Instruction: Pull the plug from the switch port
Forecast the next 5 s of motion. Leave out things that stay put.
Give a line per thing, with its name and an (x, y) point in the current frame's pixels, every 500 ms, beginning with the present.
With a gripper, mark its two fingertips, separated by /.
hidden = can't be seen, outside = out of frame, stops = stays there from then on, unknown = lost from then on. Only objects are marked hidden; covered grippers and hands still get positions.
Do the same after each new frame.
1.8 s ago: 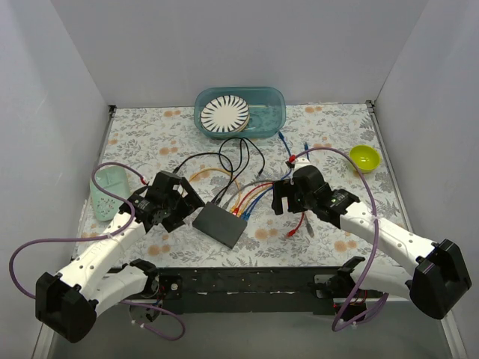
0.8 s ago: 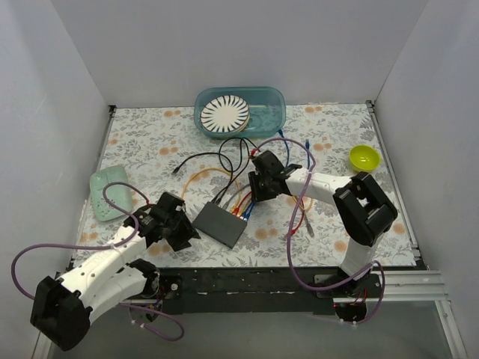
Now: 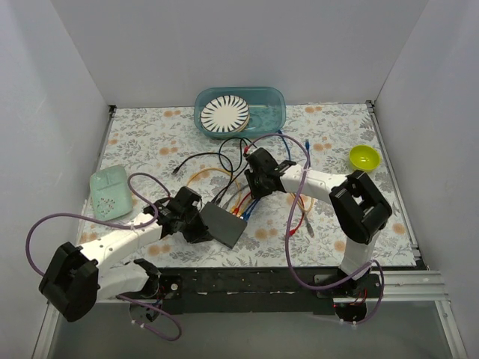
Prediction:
black network switch: (220, 224) (229, 224) (231, 215) (237, 209) (240, 207) (241, 207) (245, 182) (236, 165) (234, 163) (234, 166) (234, 169)
blue cable: (281, 182) (298, 195) (303, 204) (309, 207) (311, 208) (311, 214) (281, 243) (243, 242) (236, 241) (234, 242) (233, 244)
blue cable: (275, 179) (287, 188) (292, 194) (298, 196) (300, 197) (301, 202) (280, 229) (256, 227) (252, 225) (249, 228) (246, 231)
red cable: (277, 196) (291, 215) (300, 223) (305, 223) (305, 223) (304, 229) (253, 245) (229, 236) (227, 234) (219, 238) (213, 241)
yellow cable: (217, 179) (234, 182) (245, 180) (259, 176) (259, 175) (260, 177) (244, 234) (207, 217) (201, 210) stops
yellow cable: (281, 196) (294, 211) (303, 222) (307, 222) (308, 222) (307, 230) (280, 215) (265, 202) (263, 200) (263, 214) (262, 220)
gray cable: (273, 191) (289, 207) (297, 216) (302, 215) (302, 215) (302, 223) (248, 253) (226, 247) (224, 245) (218, 248) (213, 251)
black cable: (214, 166) (234, 168) (255, 166) (268, 164) (275, 165) (287, 182) (285, 221) (268, 222) (264, 221) (261, 229) (259, 235)
black cable: (239, 161) (255, 163) (271, 165) (283, 169) (289, 172) (295, 189) (287, 221) (265, 219) (260, 217) (255, 231) (251, 241)
robot's left gripper: (210, 238)/(212, 237) (220, 248)/(222, 246) (214, 228)/(216, 226) (222, 203)/(231, 198) (242, 242)/(248, 241) (249, 242)/(255, 239) (236, 214)/(242, 209) (215, 188)/(222, 182) (195, 196)/(213, 180) (207, 198)/(222, 187) (202, 186)/(219, 173)
robot's right gripper: (252, 196)/(256, 195) (256, 218)/(259, 217) (255, 220)/(258, 218) (257, 172)/(260, 172) (268, 174)/(268, 174) (278, 196)/(278, 196) (263, 213)/(263, 213) (260, 205)/(260, 205) (279, 200)/(279, 200) (251, 229)/(251, 229) (252, 213)/(260, 211)

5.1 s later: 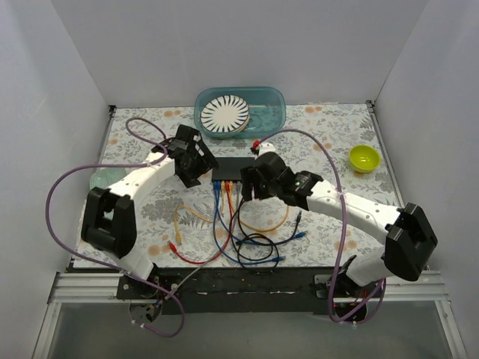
black network switch: (234, 169) (234, 169) (234, 169) (235, 184) (237, 189) stops
blue cable: (233, 244) (233, 244) (233, 244) (226, 254) (225, 260) stops
blue cable: (246, 231) (246, 231) (246, 231) (242, 243) (241, 249) stops
red cable: (213, 241) (213, 241) (213, 242) (208, 252) stops
yellow cable: (201, 214) (201, 214) (197, 220) (195, 229) stops
yellow cable: (261, 218) (261, 218) (261, 218) (257, 226) stops
gray cable: (213, 251) (213, 251) (213, 251) (203, 266) (201, 271) stops
black cable: (259, 235) (259, 235) (259, 235) (257, 244) (258, 248) stops
black cable: (251, 241) (251, 241) (251, 241) (248, 252) (248, 260) stops
robot's left gripper: (199, 183)/(217, 169) (194, 197)/(211, 183) (195, 213)/(209, 198) (198, 217)/(213, 203) (195, 202)/(213, 185) (204, 208)/(213, 196) (208, 205)/(213, 197) (210, 203)/(213, 195) (212, 202)/(215, 197) stops
robot's right gripper: (243, 193)/(262, 188) (250, 157)/(253, 158) (249, 155)/(250, 156) (252, 168)/(253, 168) (253, 165)/(262, 166) (233, 189)/(238, 190) (226, 187)/(228, 188) stops

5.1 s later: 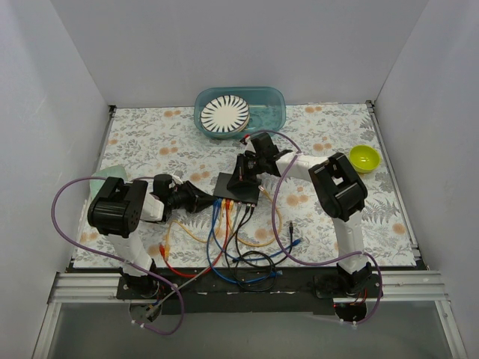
blue cable: (225, 260) (225, 260) (225, 259) (225, 259) (231, 246) (236, 237) stops
blue cable: (242, 248) (242, 248) (242, 248) (241, 248) (232, 253) (226, 257) stops
robot's left gripper: (215, 201)/(216, 198) (215, 201)/(216, 198) (214, 201)/(215, 198) (211, 207)/(212, 205) (186, 186)/(189, 181) (206, 184)/(209, 177) (222, 198)/(225, 193) (215, 204)/(219, 198) (215, 196)/(219, 190) (220, 197)/(223, 193) (221, 198)/(222, 195)
robot's right gripper: (228, 186)/(228, 186) (227, 202)/(227, 202) (224, 200)/(224, 200) (225, 197)/(225, 197) (230, 190)/(231, 190) (235, 172)/(236, 172) (235, 173)/(235, 173) (236, 175)/(236, 175) stops

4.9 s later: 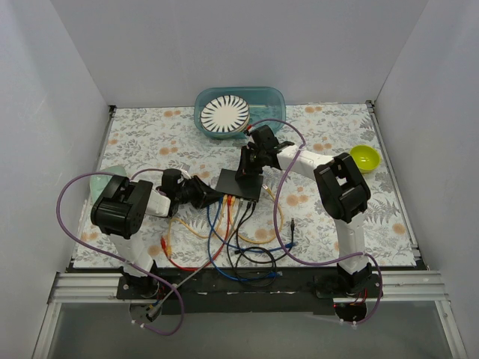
black cable: (250, 255) (251, 255) (251, 255) (252, 255) (255, 252) (257, 251) stops
robot's left gripper: (220, 198)/(222, 195) (221, 198)/(223, 195) (222, 198)/(223, 195) (220, 203)/(221, 201) (200, 205)/(202, 202) (183, 190)/(187, 182) (225, 194)/(229, 189) (225, 205)/(229, 200) (226, 197)/(231, 192) (228, 196)/(232, 191) (230, 198)/(233, 195)
robot's right gripper: (236, 177)/(236, 177) (236, 180)/(237, 180) (229, 197)/(229, 197) (227, 197)/(227, 197) (231, 196)/(231, 196) (234, 185)/(235, 185) (243, 180)/(243, 180) stops

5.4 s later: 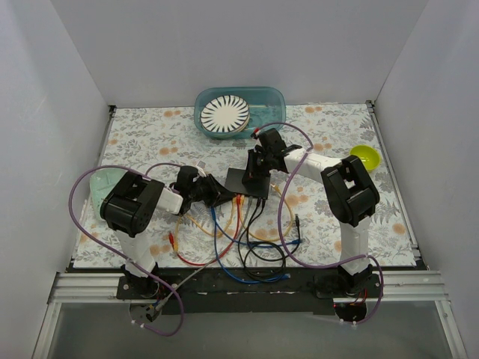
yellow cable: (204, 225) (204, 225) (202, 229) (192, 236) (183, 237) stops
robot's left gripper: (233, 198)/(235, 196) (234, 198)/(236, 195) (231, 204)/(233, 202) (202, 203)/(204, 201) (207, 195)/(211, 188) (233, 203)/(237, 198) (236, 199)/(240, 193) (236, 198)/(240, 192) (232, 189)/(237, 184) (230, 189)/(234, 183) (233, 191)/(237, 186)
robot's right gripper: (243, 180)/(243, 180) (240, 197)/(240, 197) (237, 198)/(237, 198) (243, 191)/(243, 191) (248, 177)/(248, 177) stops

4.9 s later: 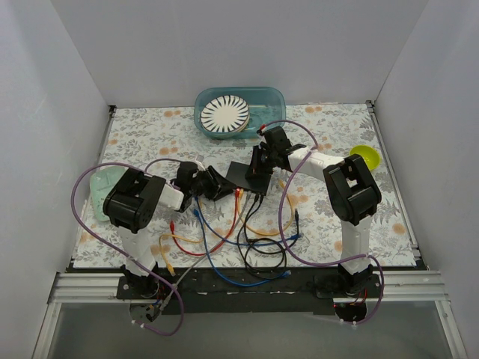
red cable: (215, 236) (215, 236) (215, 236) (214, 236) (210, 239) (200, 246) (200, 246) (199, 250) (198, 254) stops
gray cable: (208, 255) (208, 255) (208, 255) (209, 254) (214, 248) (216, 248) (215, 248) (213, 255) (211, 261) stops
robot's left gripper: (232, 191)/(236, 186) (236, 191)/(239, 187) (236, 191)/(238, 189) (237, 191)/(238, 189) (234, 199)/(235, 197) (198, 192)/(204, 185) (222, 191)/(226, 184) (230, 195)/(235, 189) (236, 194)/(241, 189) (238, 198)/(243, 193) (238, 200)/(242, 195)
robot's right gripper: (246, 176)/(246, 176) (246, 176)/(246, 176) (246, 176)/(246, 176) (240, 202)/(240, 202) (244, 193)/(244, 193) (249, 189)/(249, 189) (261, 163)/(261, 163) (262, 160)/(262, 160) (259, 171)/(259, 171) (255, 165)/(255, 165) (246, 185)/(246, 185)

